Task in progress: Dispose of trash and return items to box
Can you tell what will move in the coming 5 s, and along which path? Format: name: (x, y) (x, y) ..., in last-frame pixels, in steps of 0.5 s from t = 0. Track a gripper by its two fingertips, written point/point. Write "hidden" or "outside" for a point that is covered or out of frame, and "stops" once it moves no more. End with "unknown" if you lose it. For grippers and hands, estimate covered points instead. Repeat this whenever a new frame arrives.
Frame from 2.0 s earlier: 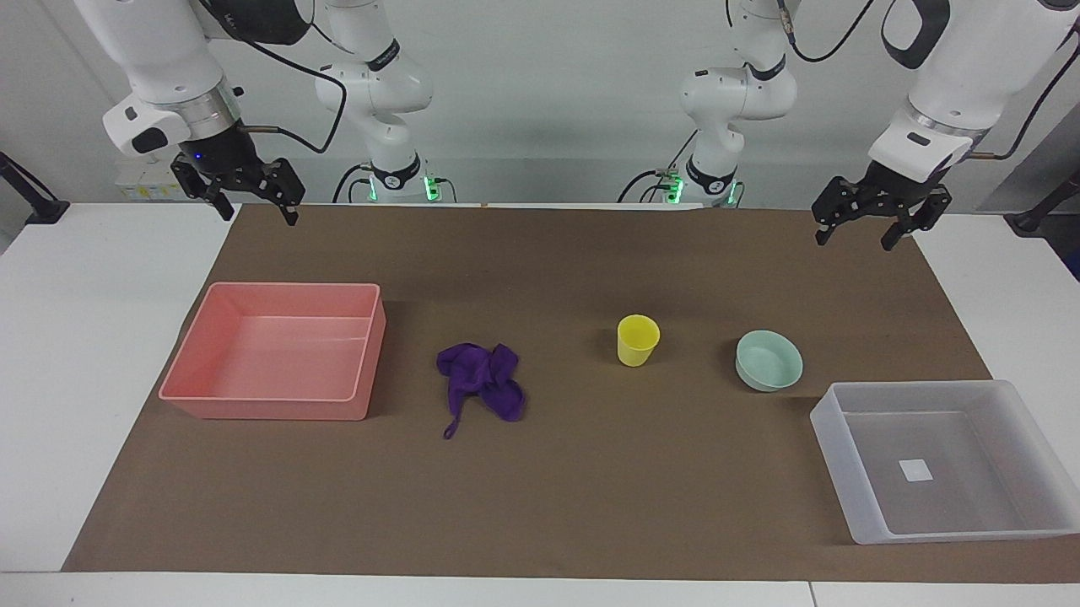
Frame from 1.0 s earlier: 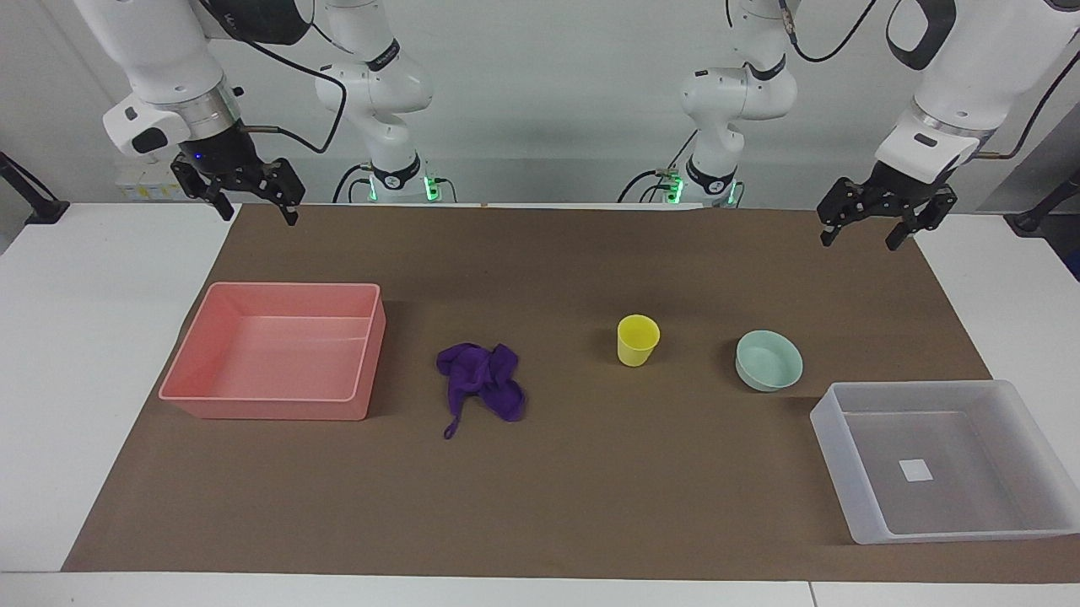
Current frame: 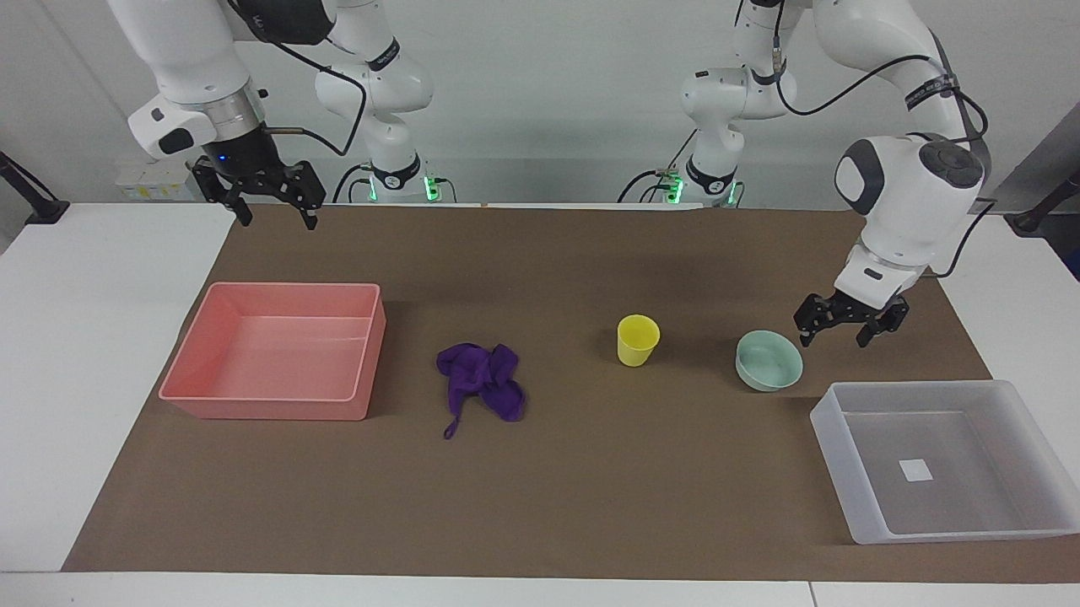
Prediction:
mint green bowl: (768, 361) (768, 361) (768, 361) (768, 367) (787, 360) (843, 372) (919, 415) (929, 453) (927, 470) stops
robot's left gripper: (807, 347)/(859, 347) (788, 360)/(835, 358) (779, 374)/(817, 370) (794, 373)/(797, 373) (825, 357)/(827, 356) (903, 376)/(904, 376) (964, 427)/(966, 427) (961, 455)/(962, 454) (951, 462)/(952, 461) (946, 464)/(957, 460) (940, 458)/(985, 446)
robot's right gripper: (257, 222)/(317, 226) (336, 244)/(395, 248) (383, 265)/(440, 266) (402, 309)/(458, 309) (445, 340)/(496, 339) (452, 361)/(500, 360) (459, 367)/(505, 366) (457, 368)/(500, 367) (474, 371)/(485, 371) (476, 370)/(484, 370) (472, 350)/(481, 350)

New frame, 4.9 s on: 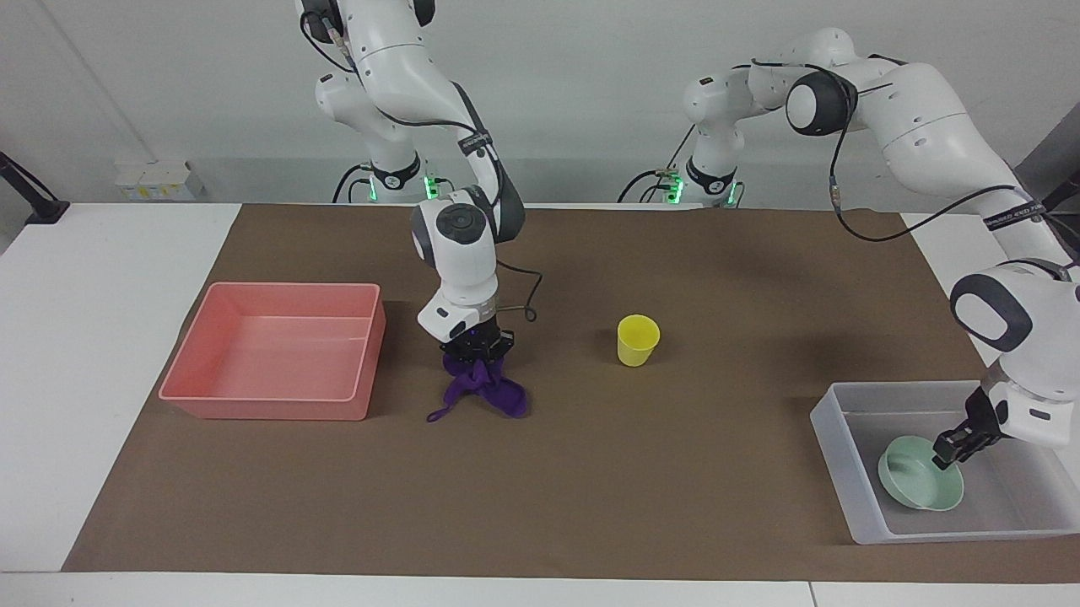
purple cloth: (481, 384) (472, 354) (447, 330) (410, 326) (374, 330) (287, 342) (296, 356) (301, 367) stops
yellow cup: (638, 339) (638, 339) (638, 339) (638, 339) (638, 339) (638, 339) (638, 340) (664, 345) (772, 364) (901, 402) (923, 435)
robot's left gripper: (942, 465)/(979, 452) (902, 414)/(956, 408) (774, 341)/(829, 344) (678, 334)/(728, 340) (645, 335)/(692, 343) (639, 338)/(672, 344) (651, 343)/(653, 343) (719, 353)/(721, 353) (850, 369)/(852, 369) (931, 400)/(932, 400) (946, 434)/(947, 434)
robot's right gripper: (474, 360)/(483, 360) (464, 325)/(474, 325) (444, 308)/(454, 308) (397, 304)/(407, 304) (322, 312)/(332, 313) (284, 325)/(294, 325) (297, 339)/(306, 339) (299, 358)/(307, 358) (295, 360)/(311, 360) (275, 357)/(323, 357) (276, 343)/(326, 344)

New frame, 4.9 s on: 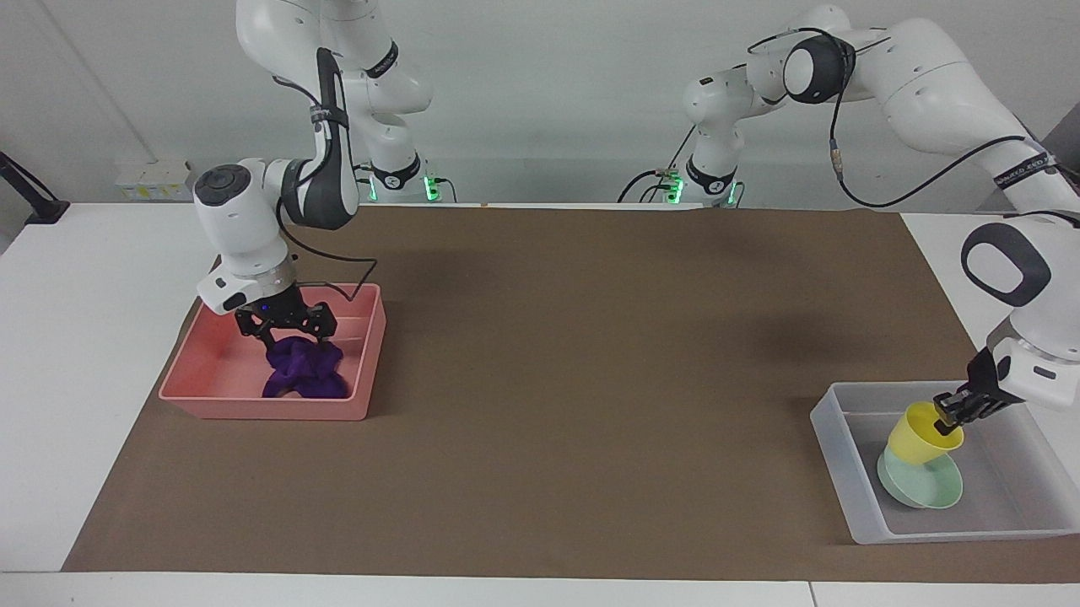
yellow cup: (923, 433) (923, 442) (923, 454) stops
robot's left gripper: (946, 432)/(947, 431) (955, 443)/(956, 442) (943, 455)/(945, 454) (934, 456)/(951, 452) (934, 441)/(989, 440) (871, 357)/(933, 363) (825, 294)/(887, 301) (834, 276)/(898, 282) (821, 256)/(885, 264) (814, 239)/(876, 247) (817, 236)/(879, 244)
robot's right gripper: (274, 346)/(324, 346) (268, 320)/(321, 322) (249, 289)/(305, 291) (230, 247)/(290, 250) (217, 214)/(278, 218) (218, 214)/(280, 218) (234, 217)/(295, 221) (237, 219)/(298, 223) (234, 210)/(295, 214) stops

